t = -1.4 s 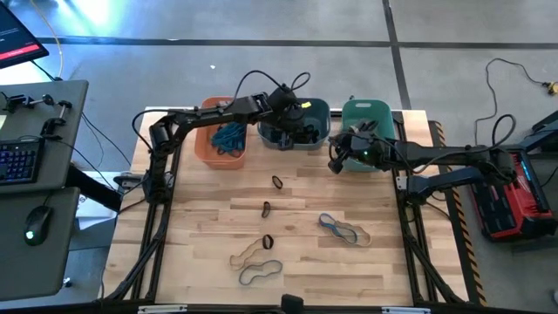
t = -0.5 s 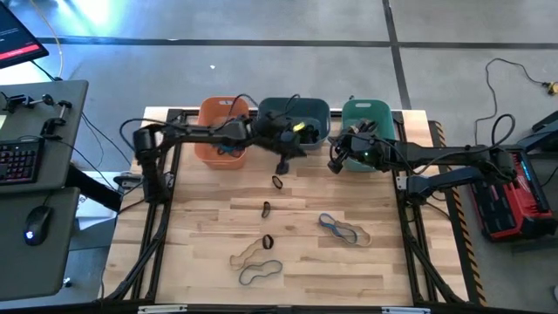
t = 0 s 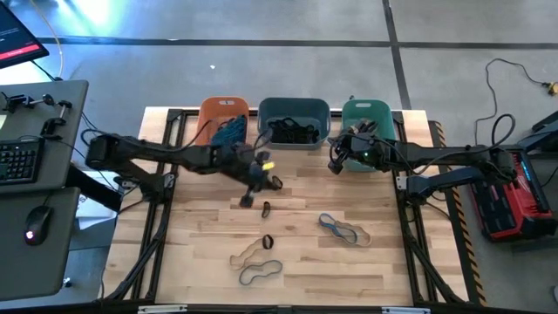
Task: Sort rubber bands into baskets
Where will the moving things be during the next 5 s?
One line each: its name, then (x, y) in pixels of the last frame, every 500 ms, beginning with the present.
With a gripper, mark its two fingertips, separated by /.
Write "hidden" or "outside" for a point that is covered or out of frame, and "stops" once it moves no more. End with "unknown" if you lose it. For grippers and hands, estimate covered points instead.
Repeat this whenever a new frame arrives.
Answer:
large tan rubber band: (248, 253) (248, 253) (248, 253) (248, 253) (248, 253) (247, 254) (243, 253) (239, 251) (250, 222) (262, 203) (272, 200)
robot's left gripper: (279, 188)/(279, 188) (253, 217)/(253, 217) (243, 234)/(243, 234) (230, 254)/(230, 254) (235, 253)/(235, 259) (232, 252)/(232, 259) (236, 254)/(235, 259) (230, 239)/(230, 240) (245, 206)/(245, 206) (265, 191)/(265, 191) (272, 193)/(272, 193)
robot's right gripper: (328, 140)/(328, 140) (328, 141)/(328, 141) (328, 143)/(328, 143) (328, 143)/(328, 143) (329, 145)/(329, 145) (330, 145)/(330, 145) (330, 145)/(330, 145) (325, 151)/(325, 151) (305, 175)/(307, 169) (285, 188)/(286, 178) (277, 193)/(278, 182)

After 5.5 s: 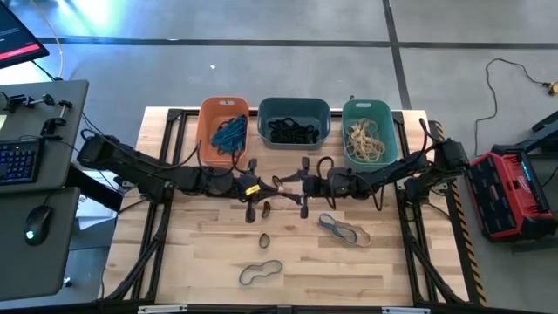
large tan rubber band: (279, 198) (286, 189) (326, 154) (346, 141) (352, 143) (358, 145) (362, 145) (363, 145) (363, 145) hidden hidden
small black rubber band: (266, 209) (266, 209) (266, 209) (266, 209) (266, 209) (266, 209) (266, 209) (266, 209) (266, 209) (275, 184) (285, 158)
robot's left gripper: (281, 191)/(281, 191) (280, 184)/(281, 187) (275, 182)/(276, 191) (272, 175)/(273, 183) (273, 181)/(274, 189) (273, 182)/(274, 190) (269, 188)/(269, 195) (268, 195)/(268, 203) (269, 199)/(269, 204) (284, 183)/(284, 183) (286, 137)/(286, 137)
robot's right gripper: (277, 193)/(277, 182) (281, 176)/(281, 176) (320, 139)/(320, 139) (362, 118)/(362, 118) (370, 122)/(370, 122) (369, 128)/(369, 128) (371, 125)/(380, 120) (360, 127)/(371, 121) (359, 128)/(369, 122) (358, 131)/(359, 130) (353, 137)/(353, 137)

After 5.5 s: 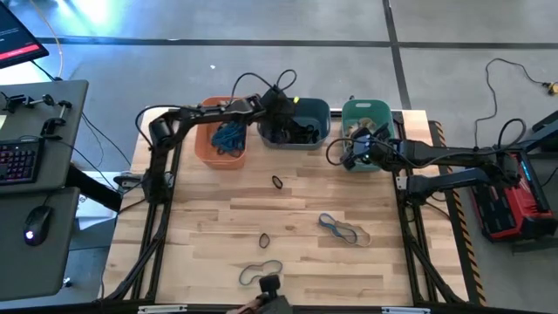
large blue rubber band: (337, 229) (337, 229) (337, 229) (337, 229) (337, 229) (337, 229) (319, 215) (300, 208) (298, 208) (300, 205) (297, 188)
robot's left gripper: (290, 123)/(290, 123) (292, 122)/(293, 128) (308, 132)/(309, 141) (312, 146)/(312, 155) (301, 156)/(301, 165) (291, 173)/(290, 183) (289, 189)/(287, 199) (291, 193)/(289, 204) (292, 195)/(290, 206) (292, 200)/(291, 200) (290, 183)/(290, 183)
robot's right gripper: (351, 139)/(351, 139) (348, 143)/(348, 143) (338, 168)/(341, 162) (329, 201)/(332, 194) (328, 218)/(330, 211) (330, 218)/(331, 217) (314, 202)/(314, 202) (297, 196)/(297, 196) (294, 195)/(294, 195) (293, 197)/(293, 197) (295, 198)/(298, 188)

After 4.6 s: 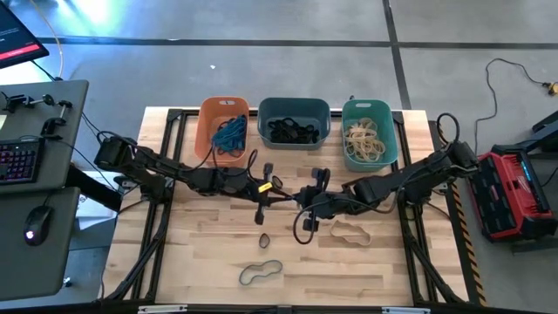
large blue rubber band: (301, 205) (296, 183) (247, 132) (240, 133) (234, 135) stops
small black rubber band: (277, 182) (277, 182) (277, 182) (277, 182) (277, 182) (277, 182) (277, 182) (278, 175) (280, 164) (282, 153) (282, 141)
robot's left gripper: (292, 199)/(292, 199) (288, 176)/(288, 176) (246, 124)/(246, 124) (228, 115)/(228, 115) (232, 123)/(233, 126) (241, 129)/(244, 137) (252, 140)/(254, 144) (256, 145)/(257, 147) (258, 150)/(259, 153) (259, 156)/(260, 158) (259, 156)/(260, 159)
robot's right gripper: (293, 197)/(294, 196) (296, 197)/(299, 186) (305, 192)/(309, 181) (306, 192)/(309, 181) (306, 192)/(310, 181) (302, 191)/(307, 180) (282, 188)/(287, 179) (277, 186)/(281, 177) (278, 183)/(279, 180) (285, 153)/(285, 153) (298, 124)/(298, 124)

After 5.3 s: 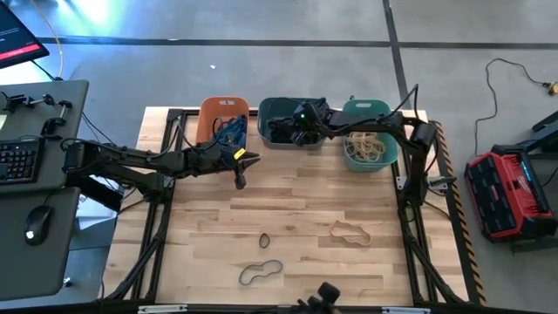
robot's right gripper: (300, 124)/(301, 124) (297, 132)/(301, 125) (302, 163)/(302, 162) (327, 210)/(327, 210) (347, 226)/(350, 218) (352, 227)/(353, 223) (346, 201)/(346, 201) (344, 185)/(344, 184) (344, 216)/(346, 209) (346, 221)/(347, 214) (344, 216)/(344, 216)

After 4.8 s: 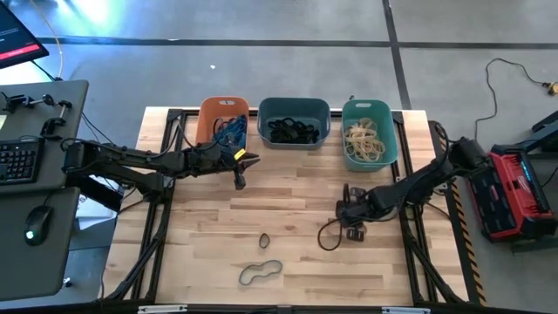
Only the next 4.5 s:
large tan rubber band: (346, 229) (346, 229) (346, 229) (346, 229) (346, 229) (346, 226) hidden hidden hidden (365, 150)
robot's left gripper: (259, 157)/(260, 159) (259, 157)/(260, 159) (259, 157)/(259, 160) (259, 157)/(259, 160) (259, 157)/(259, 160) (258, 158)/(259, 161) (258, 158)/(259, 161) (258, 158)/(259, 161) (258, 159)/(259, 162) (258, 186)/(257, 188)
robot's right gripper: (346, 220)/(347, 216) (338, 203)/(338, 203) (340, 206)/(340, 205) (343, 218)/(344, 213) (341, 218)/(342, 214) (339, 216)/(339, 216) (338, 202)/(338, 202) (350, 163)/(350, 163) (374, 121)/(374, 121) (374, 127)/(374, 127)

